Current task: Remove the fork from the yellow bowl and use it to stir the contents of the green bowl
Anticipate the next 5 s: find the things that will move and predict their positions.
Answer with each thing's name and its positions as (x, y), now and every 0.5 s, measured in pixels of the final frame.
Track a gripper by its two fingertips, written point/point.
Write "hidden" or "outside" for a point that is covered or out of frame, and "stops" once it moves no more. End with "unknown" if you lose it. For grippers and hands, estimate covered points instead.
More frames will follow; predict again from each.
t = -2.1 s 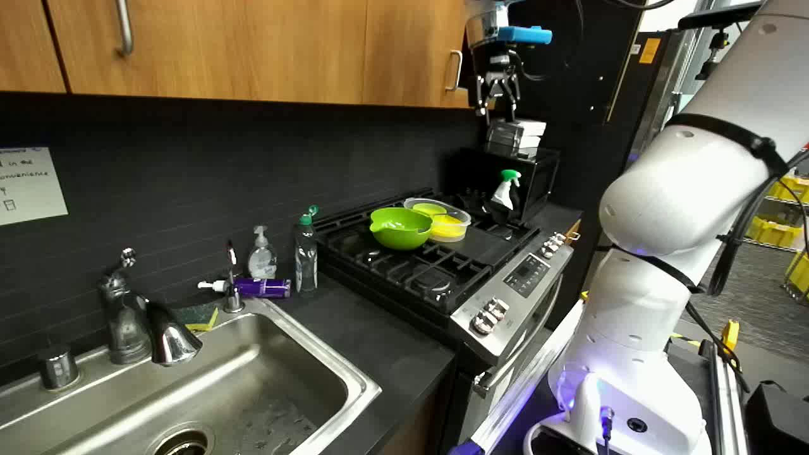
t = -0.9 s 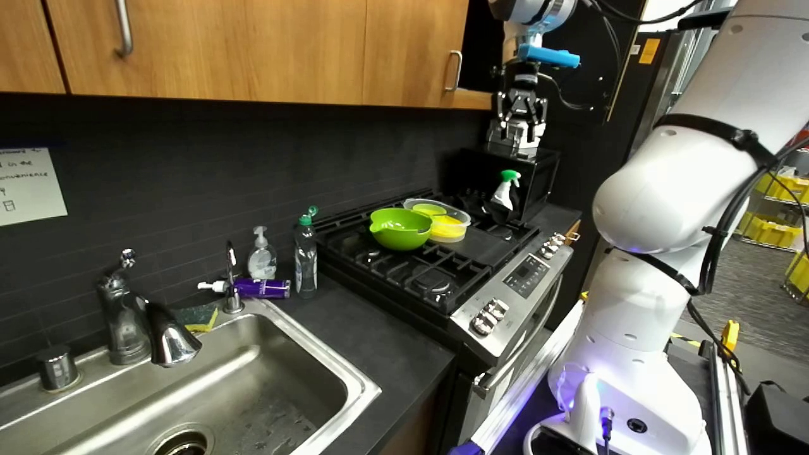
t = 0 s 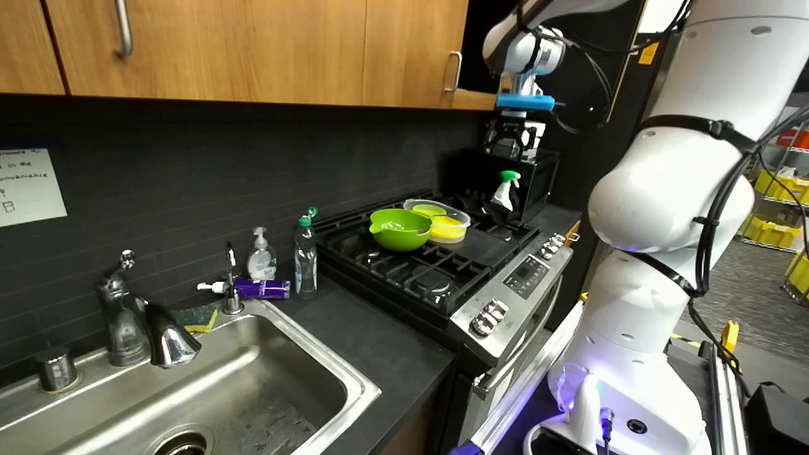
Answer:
gripper: (518, 163)/(492, 161) (517, 182)/(487, 180) (507, 167)/(477, 171) (507, 164)/(478, 166) (503, 185)/(475, 182) (506, 191)/(477, 188) (493, 192)/(464, 191) (475, 194)/(449, 202) (482, 211)/(458, 221) (483, 210)/(464, 221) (484, 198)/(468, 210)

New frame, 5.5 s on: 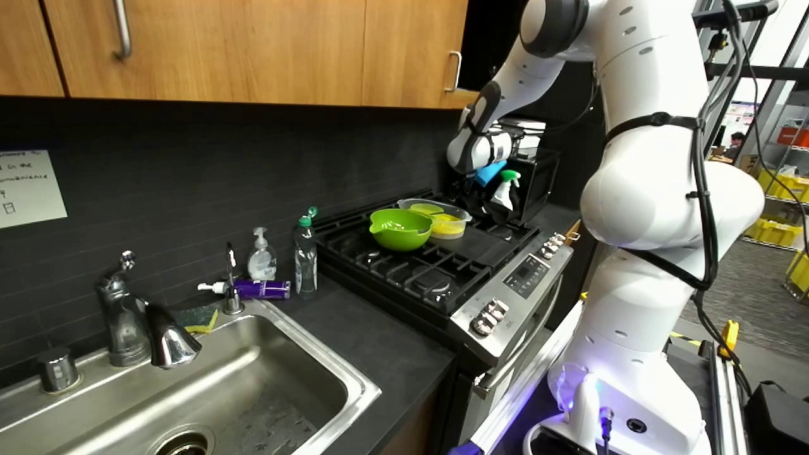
dark blue fork: (446, 215) (446, 215) (446, 215) (446, 215) (446, 215) (444, 214) (441, 212) (442, 211) (442, 211) (446, 209) (462, 202)
gripper: (468, 191)/(455, 203) (460, 195)/(449, 208) (458, 196)/(449, 207) (456, 198)/(449, 208) (458, 206)/(451, 215) (456, 212)/(449, 220) (455, 215)/(450, 222) (453, 219)/(451, 221) (452, 219)/(451, 221) (454, 218)/(452, 220) (467, 205)/(464, 207)

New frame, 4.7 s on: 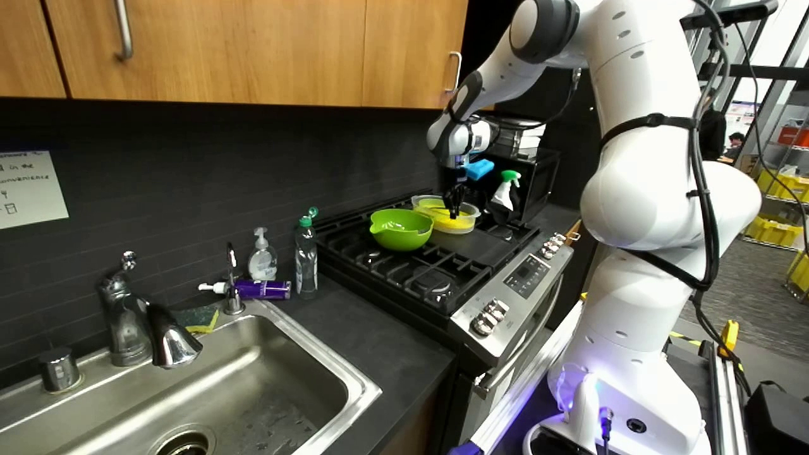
dark blue fork: (447, 209) (465, 199) (469, 197) (467, 200) (467, 203) (471, 204) (462, 204) (453, 205) (439, 200) (421, 192) (406, 192)
gripper: (456, 216)/(454, 218) (471, 202)/(468, 204) (472, 201)/(469, 203) (477, 209)/(473, 211) (475, 210)/(470, 210) (490, 213)/(485, 212) (485, 217)/(481, 213) (477, 207)/(474, 202) (467, 194)/(464, 188) (440, 182)/(437, 176) (417, 177)/(413, 171)

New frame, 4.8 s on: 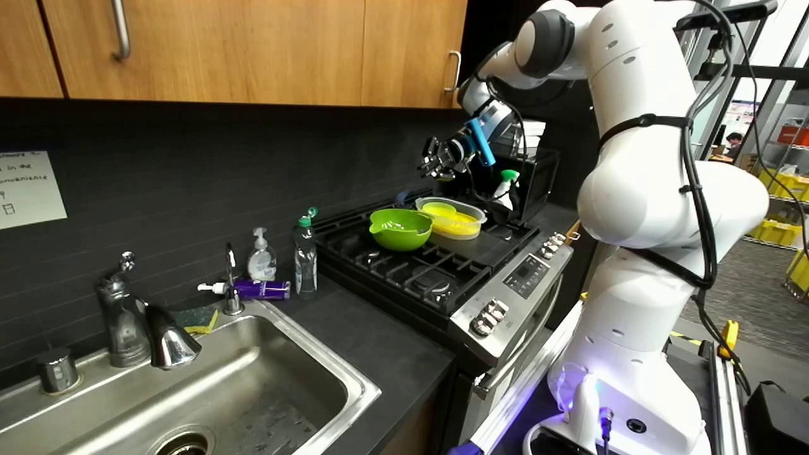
dark blue fork: (410, 188) (402, 197) (401, 209) (405, 212) (410, 216) (415, 224) (419, 227) (419, 226) (417, 224) stops
gripper: (424, 176)/(421, 169) (411, 183)/(408, 177) (409, 195)/(405, 189) (412, 204)/(408, 198) (412, 206)/(408, 200) (419, 218)/(415, 212) (425, 221)/(421, 216) (427, 220)/(423, 214) (426, 214)/(421, 209) (425, 211)/(420, 206) (423, 207)/(417, 202)

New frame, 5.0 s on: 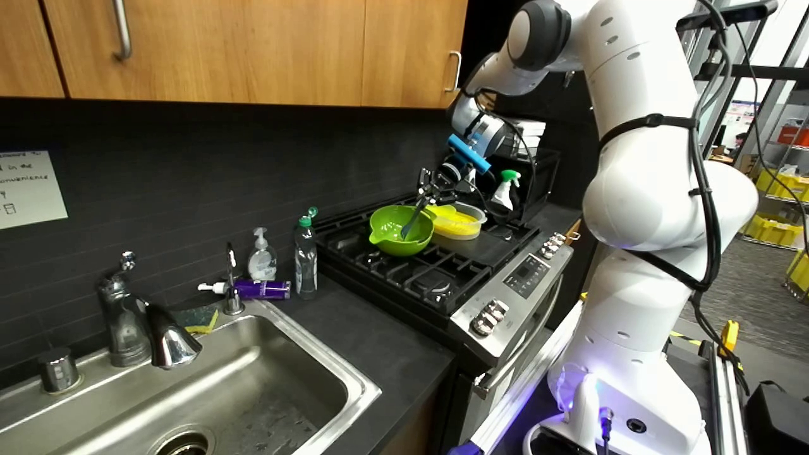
gripper: (423, 207)/(417, 202) (424, 202)/(419, 198) (425, 203)/(419, 199) (417, 209)/(412, 204) (406, 222)/(401, 217) (410, 229)/(405, 225) (419, 231)/(414, 227) (423, 228)/(418, 223) (419, 222)/(414, 218) stops

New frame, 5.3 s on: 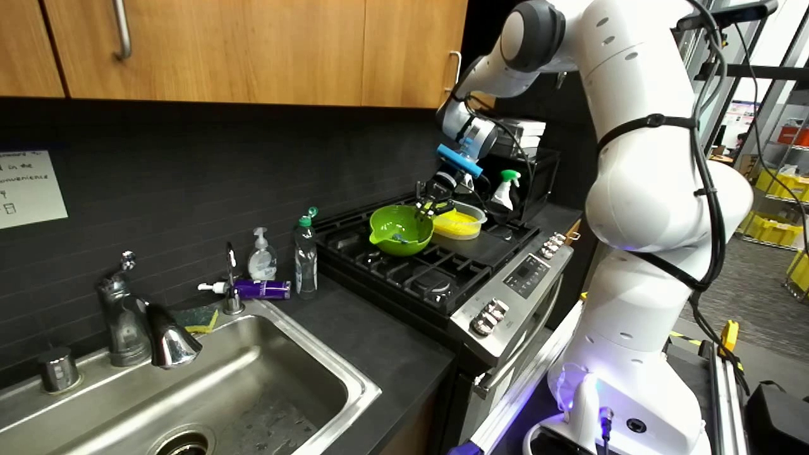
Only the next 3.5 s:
gripper: (422, 220)/(417, 217) (429, 222)/(415, 213) (434, 224)/(414, 212) (454, 237)/(430, 222) (465, 236)/(444, 220) (467, 229)/(449, 212) (474, 234)/(463, 217) (479, 239)/(469, 223)

